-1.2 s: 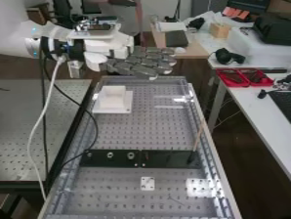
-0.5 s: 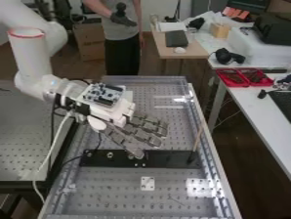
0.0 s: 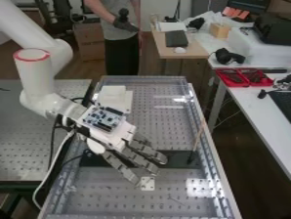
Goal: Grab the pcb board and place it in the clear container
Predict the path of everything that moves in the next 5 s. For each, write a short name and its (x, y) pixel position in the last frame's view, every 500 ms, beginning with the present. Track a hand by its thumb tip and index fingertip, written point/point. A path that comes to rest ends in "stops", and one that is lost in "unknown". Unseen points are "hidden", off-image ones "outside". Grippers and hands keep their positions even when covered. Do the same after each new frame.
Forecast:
five-fingered robot hand: (136, 142)/(151, 145) (146, 142)/(157, 140) (148, 144)/(158, 141) (148, 146)/(157, 143) (149, 148)/(157, 146) (149, 151)/(157, 149) (150, 152)/(158, 150) (151, 149)/(160, 147) (153, 143)/(161, 141) (157, 128)/(165, 125) (165, 97)/(173, 93)
human hand, black glove on the left: (132, 26)/(139, 30) (136, 27)/(142, 31) (136, 29)/(143, 33) (136, 31)/(143, 34) (136, 32)/(143, 35) (136, 32)/(143, 35) (137, 33)/(143, 36) (137, 30)/(144, 33) (138, 25)/(145, 27) (140, 20)/(147, 23) (143, 17)/(150, 19)

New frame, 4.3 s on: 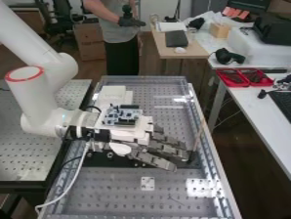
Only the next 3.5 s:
five-fingered robot hand: (154, 140)/(162, 137) (162, 109)/(170, 106) (170, 79)/(178, 75) (174, 73)/(182, 69) (175, 84)/(184, 81) (175, 84)/(186, 81) (155, 76)/(166, 72) (140, 74)/(153, 71)
human hand, black glove on the left: (139, 21)/(145, 24) (142, 18)/(149, 21) (145, 15)/(152, 17) (147, 15)/(153, 18) (148, 18)/(154, 20) (145, 10)/(151, 12) outside outside
human hand, bare on the right: (139, 44)/(140, 50) outside outside outside (139, 47)/(140, 53) (153, 33)/(155, 38) (165, 38)/(173, 38) (167, 39)/(176, 38)

